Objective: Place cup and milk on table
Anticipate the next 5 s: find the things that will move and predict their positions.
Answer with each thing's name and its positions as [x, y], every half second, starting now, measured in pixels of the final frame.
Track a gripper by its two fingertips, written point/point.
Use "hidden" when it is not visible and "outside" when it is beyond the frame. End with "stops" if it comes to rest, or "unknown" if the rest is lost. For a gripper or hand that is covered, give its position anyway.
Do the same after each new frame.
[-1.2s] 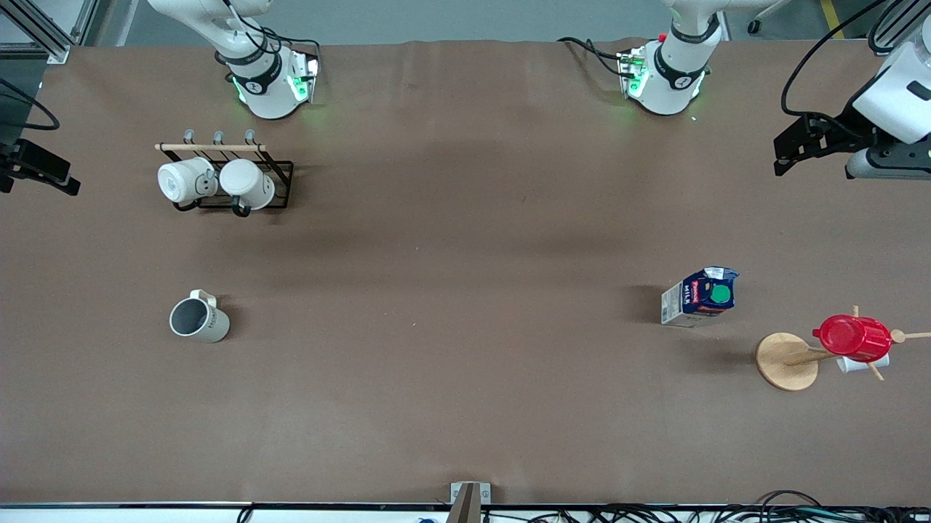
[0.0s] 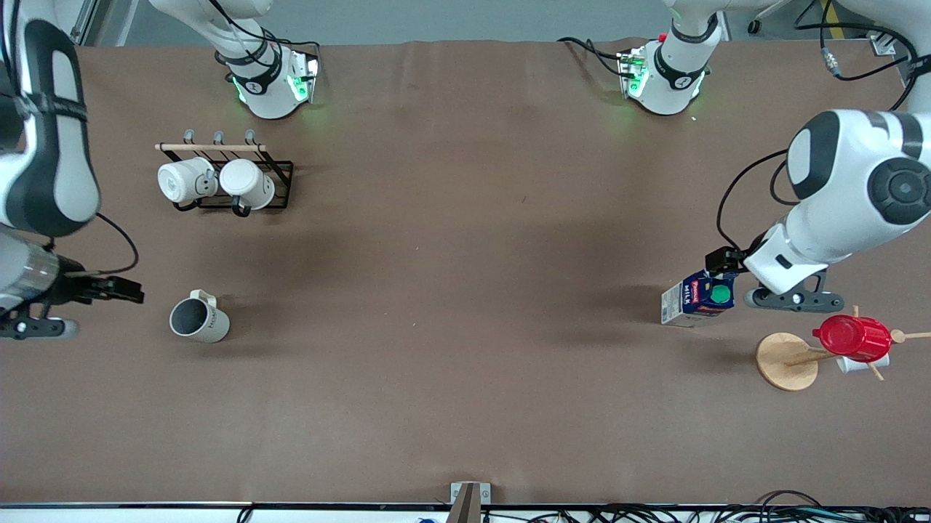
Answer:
grey mug: [199, 317] [199, 317] [199, 317] [236, 309] [280, 300] [325, 292] [372, 288] [419, 284] [446, 282] stops
blue milk carton: [698, 298] [698, 298] [701, 298] [703, 299] [705, 301] [693, 300] [640, 291] [586, 283] [545, 278] [521, 279] [497, 280]
robot's left gripper: [713, 273]/[763, 276] [699, 285]/[745, 288] [704, 289]/[726, 291] [719, 291]/[738, 292] [724, 291]/[744, 293] [704, 290]/[724, 291] [663, 283]/[683, 283] [585, 266]/[604, 264] [525, 261]/[543, 257] [486, 268]/[503, 263] [474, 267]/[492, 263]
robot's right gripper: [93, 299]/[140, 298] [146, 315]/[188, 312] [160, 320]/[198, 315] [178, 317]/[192, 316] [195, 305]/[197, 305] [326, 287]/[328, 288] [409, 271]/[411, 272] [430, 270]/[432, 271] [422, 271]/[441, 281] [331, 258]/[371, 281] [181, 228]/[233, 247]

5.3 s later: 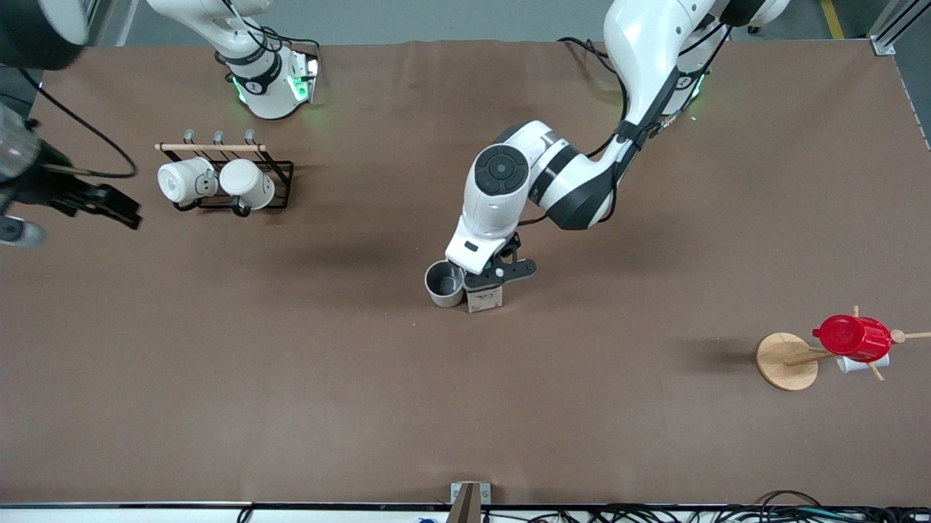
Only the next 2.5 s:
robot's left gripper: [470, 266]/[488, 262] [467, 263]/[490, 258] [460, 263]/[502, 252] [573, 249]/[624, 230] [693, 227]/[751, 212] [757, 185]/[820, 184]
robot's right gripper: [79, 212]/[136, 223] [39, 197]/[97, 209] [36, 191]/[96, 200] stops

